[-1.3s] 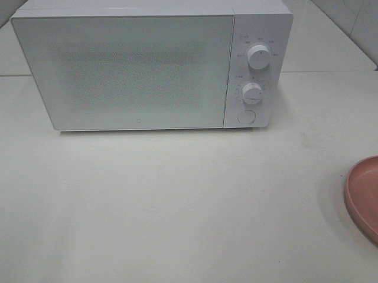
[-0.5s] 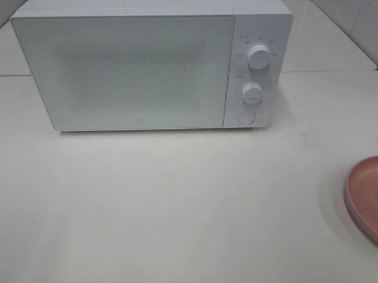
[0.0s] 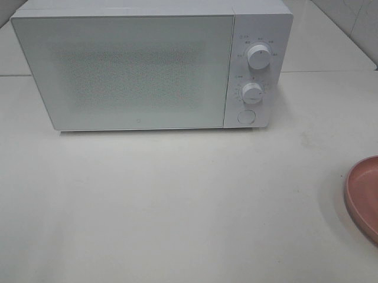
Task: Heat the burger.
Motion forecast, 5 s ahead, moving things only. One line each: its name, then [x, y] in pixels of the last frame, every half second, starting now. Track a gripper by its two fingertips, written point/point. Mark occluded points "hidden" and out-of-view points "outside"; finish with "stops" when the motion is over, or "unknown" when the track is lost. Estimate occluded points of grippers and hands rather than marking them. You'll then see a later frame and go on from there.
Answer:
black robot gripper: outside outside outside [335, 62]/[339, 67] [317, 80]/[320, 85] [298, 99]/[301, 103] [291, 110]/[295, 113] [288, 119]/[292, 122] [285, 128]/[288, 131] [284, 132]/[285, 139] [283, 138]/[284, 144]

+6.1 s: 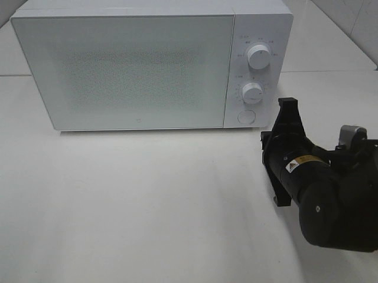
white microwave door: [130, 74] [130, 74] [130, 74] [130, 74] [130, 74] [130, 74] [130, 74] [129, 77] [119, 92] [81, 119] [43, 146]
black robot gripper: [265, 134]/[265, 140] [255, 123]/[255, 129] [246, 120]/[246, 125] [247, 114]/[247, 119] [246, 115]/[246, 120] stops

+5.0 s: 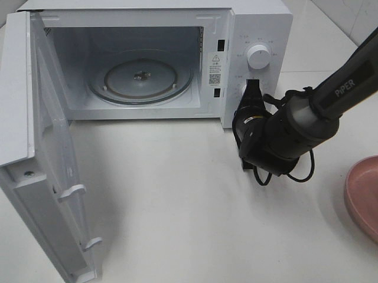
black robot gripper: [245, 113]/[245, 117] [245, 115]/[245, 119] [245, 117]/[246, 121] [243, 121]/[246, 124] [232, 142]/[236, 144] [232, 194]/[237, 196] [260, 235]/[265, 237] [273, 237]/[277, 238] [304, 213]/[331, 202] [335, 187]/[377, 173] [331, 194]/[377, 183]

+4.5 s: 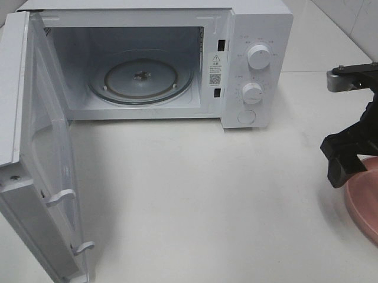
black robot gripper: [335, 187]/[377, 173] [331, 194]/[377, 183] [327, 198]/[377, 190] [326, 212]/[374, 204] [331, 217]/[370, 210] [340, 216]/[365, 210] [350, 216]/[361, 211] [352, 216]/[363, 211] [361, 212]/[371, 207] [368, 211]/[376, 206] [371, 217]/[377, 212]

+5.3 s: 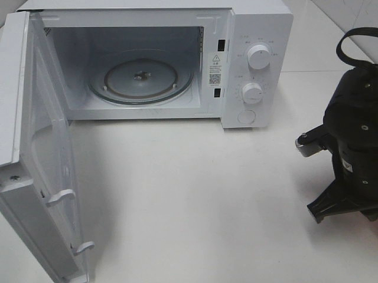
pink plate: hidden hidden hidden hidden hidden hidden [289, 176] [233, 182] [208, 172] [197, 157] [188, 152]
burger: hidden hidden hidden hidden hidden hidden [280, 143] [220, 150] [193, 142] [181, 129] [172, 124]
black robot gripper: [372, 221]/[377, 216] [365, 228]/[371, 223] [359, 235]/[365, 230] [352, 242]/[358, 237] [334, 218]/[338, 212] [316, 195]/[318, 186] [298, 172]/[298, 161] [254, 175]/[254, 164] [232, 161]/[232, 151] [221, 139]/[222, 129] [213, 128]/[213, 118]

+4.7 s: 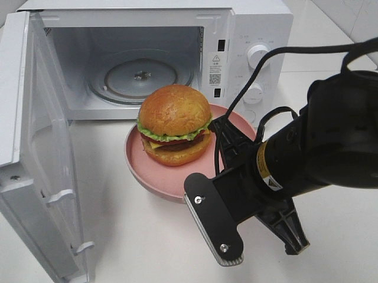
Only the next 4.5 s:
pink plate: [191, 153] [186, 151] [180, 149] [174, 145] [158, 125] [143, 106] [138, 99] [134, 91] [133, 85] [133, 80]
burger: [175, 124] [171, 123] [167, 122] [162, 119] [149, 99] [136, 81] [132, 74] [128, 67] [126, 61] [126, 56]
black robot gripper: [216, 131]/[216, 121] [211, 127]/[212, 117] [206, 123]/[207, 113] [199, 117]/[200, 107] [181, 98]/[182, 88] [164, 82]/[165, 71] [156, 74]/[157, 64] [148, 67]/[149, 57] [145, 62]/[146, 52] [145, 59]/[145, 50]

